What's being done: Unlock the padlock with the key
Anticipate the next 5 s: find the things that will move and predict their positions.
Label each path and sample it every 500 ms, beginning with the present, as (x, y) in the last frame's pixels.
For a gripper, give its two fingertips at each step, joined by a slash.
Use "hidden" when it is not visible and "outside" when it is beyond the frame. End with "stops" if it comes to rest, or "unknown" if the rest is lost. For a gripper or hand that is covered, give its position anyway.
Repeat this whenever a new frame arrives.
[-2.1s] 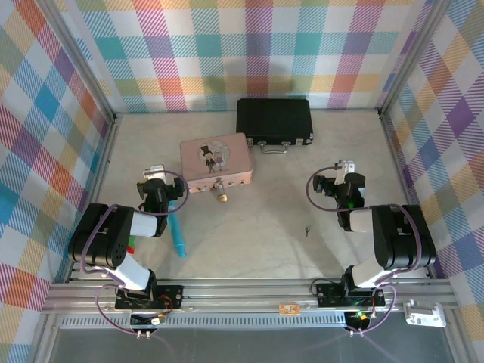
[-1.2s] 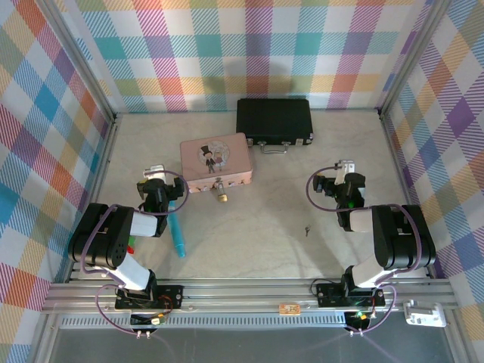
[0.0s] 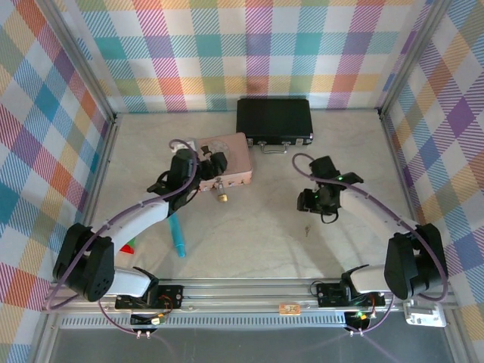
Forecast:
small metal key: (307, 231) (307, 231) hidden hidden hidden hidden (271, 179) stops
robot's left gripper: (197, 164)/(220, 156) (211, 171)/(233, 163) (211, 171)/(233, 162) (215, 171)/(236, 160) (248, 184)/(256, 168) (267, 183)/(270, 168) (268, 185)/(270, 168) (270, 183)/(271, 169) (270, 178)/(270, 174) (269, 178)/(270, 172) (270, 181)/(270, 168)
robot's right gripper: (303, 207)/(316, 209) (301, 226)/(310, 227) (304, 229)/(311, 229) (301, 219)/(302, 219) (281, 179)/(282, 179) (275, 174)/(275, 174) (274, 176)/(274, 176) stops

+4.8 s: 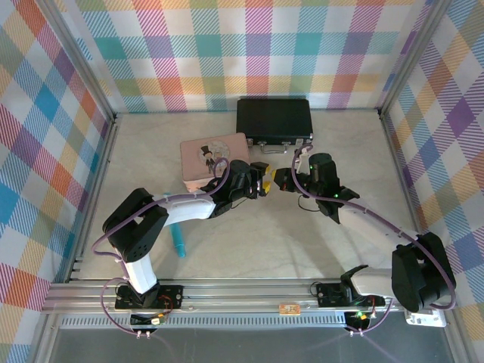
small metal key: (271, 179) (269, 180) (269, 181) (268, 181) (266, 181) (265, 181) (265, 182) (266, 182) (263, 180) (263, 178) (260, 163)
robot's left gripper: (269, 182)/(270, 169) (270, 180)/(270, 170) (269, 176)/(269, 175) (268, 181)/(267, 174) (269, 180)/(268, 169) (268, 181)/(267, 174) (267, 179)/(266, 177) (263, 177)/(263, 175) (267, 177)/(265, 167) (266, 171)/(266, 171) (259, 160)/(259, 160)
robot's right gripper: (273, 174)/(273, 174) (269, 176)/(270, 176) (270, 177)/(270, 177) (271, 177)/(271, 177) (268, 179)/(268, 179) (267, 178)/(267, 178) (267, 180)/(268, 180) (271, 179)/(271, 179) (266, 181)/(266, 181) (265, 180)/(265, 180) (271, 173)/(276, 175)

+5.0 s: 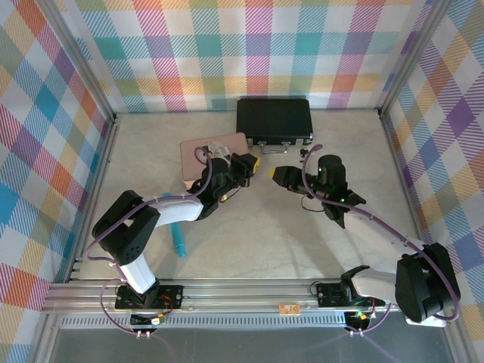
small metal key: (260, 163) (263, 161) (265, 159) (264, 163) (264, 166) (266, 170) (267, 171) (268, 170) (266, 165) (264, 161) (267, 158)
robot's left gripper: (259, 157)/(259, 157) (263, 150)/(263, 150) (267, 152)/(267, 152) (266, 156)/(266, 156) (264, 159)/(268, 151) (244, 164)/(254, 156) (253, 159)/(261, 154) (260, 165)/(266, 161) (264, 162)/(264, 162) (260, 154)/(260, 154) (263, 149)/(263, 149)
robot's right gripper: (271, 172)/(276, 174) (263, 172)/(266, 173) (263, 169)/(265, 170) (262, 169)/(263, 170) (264, 172)/(264, 172) (268, 174)/(268, 174) (267, 173)/(267, 172) (267, 173)/(267, 173) (267, 173)/(267, 173) (274, 163)/(284, 160) (270, 167)/(275, 167)

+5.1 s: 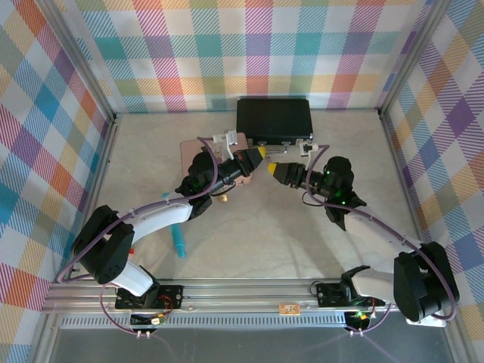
small metal key: (268, 157) (266, 158) (266, 159) (266, 160) (264, 160) (263, 159) (263, 159) (261, 159) (261, 158) (261, 160) (263, 166)
robot's left gripper: (264, 148)/(264, 148) (263, 150)/(263, 150) (262, 150)/(262, 150) (258, 150)/(265, 149) (263, 154)/(263, 154) (262, 153)/(262, 153) (262, 151)/(262, 151) (261, 153)/(261, 153) (259, 153)/(259, 153) (259, 153)/(259, 153) (241, 150)/(249, 146)
robot's right gripper: (270, 166)/(274, 165) (268, 162)/(269, 162) (266, 162)/(266, 162) (266, 164)/(266, 164) (266, 165)/(266, 165) (267, 161)/(270, 160) (265, 160)/(267, 160) (265, 159)/(265, 159) (264, 159)/(264, 159) (262, 161)/(262, 161) (263, 164)/(263, 164)

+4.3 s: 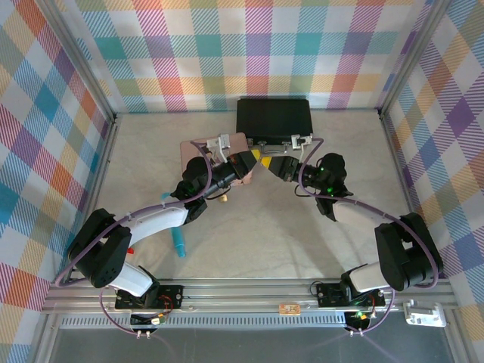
small metal key: (260, 158) (262, 164) (264, 169) (266, 175) (269, 177) (271, 178) (271, 179) (272, 183) (261, 198) (250, 203) (245, 200)
brass padlock: (222, 195) hidden hidden hidden hidden hidden hidden hidden (234, 191) stops
robot's left gripper: (259, 152)/(259, 152) (256, 153)/(259, 152) (212, 162)/(225, 154) (210, 200)/(223, 196) (219, 197)/(228, 195) (222, 195)/(227, 194) (222, 195)/(229, 194) (228, 192)/(231, 191) (233, 193)/(235, 191) (239, 189)/(240, 188) (239, 191)/(241, 189)
robot's right gripper: (262, 160)/(263, 160) (262, 161)/(262, 161) (266, 169)/(266, 169) (269, 176)/(269, 176) (272, 178)/(272, 178) (273, 179)/(273, 179) (274, 180)/(274, 180) (275, 180)/(275, 180) (262, 200)/(262, 200) (251, 206)/(251, 206) (247, 201)/(247, 201)

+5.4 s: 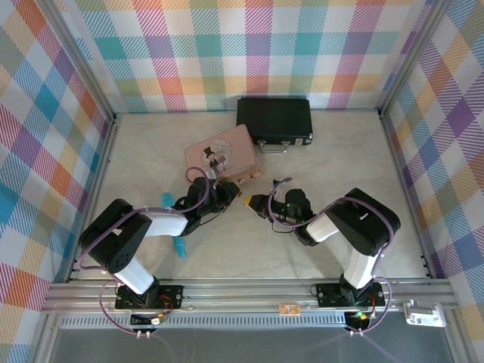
small metal key: (244, 200) (242, 198) (241, 197) (239, 196) (238, 194) (241, 194) (244, 193) (248, 194) (253, 203) (251, 213) (250, 216)
brass padlock: (237, 191) (236, 191) (234, 191) (233, 189) (231, 188) (234, 186) (236, 183) (240, 185) (246, 193) (245, 203) (245, 206)
pink tin case with cartoon couple: (222, 160) (223, 161) (224, 162) (225, 164) (227, 167) (228, 167) (229, 166) (232, 167) (240, 170) (246, 174) (247, 175)
robot's left gripper: (239, 190)/(240, 188) (237, 188)/(238, 186) (238, 189)/(238, 188) (237, 192)/(238, 190) (235, 189)/(236, 187) (242, 187)/(243, 185) (239, 185)/(239, 183) (244, 187)/(245, 186) (252, 199)/(253, 198) (247, 208)/(251, 206) (224, 200)/(238, 193)
robot's right gripper: (246, 200)/(246, 200) (243, 199)/(243, 199) (242, 196)/(242, 196) (242, 198)/(242, 198) (240, 195)/(241, 195) (245, 195)/(245, 196) (242, 193)/(242, 194) (249, 194)/(249, 196) (269, 193)/(277, 201) (288, 196)/(302, 200) (265, 200)/(282, 200)

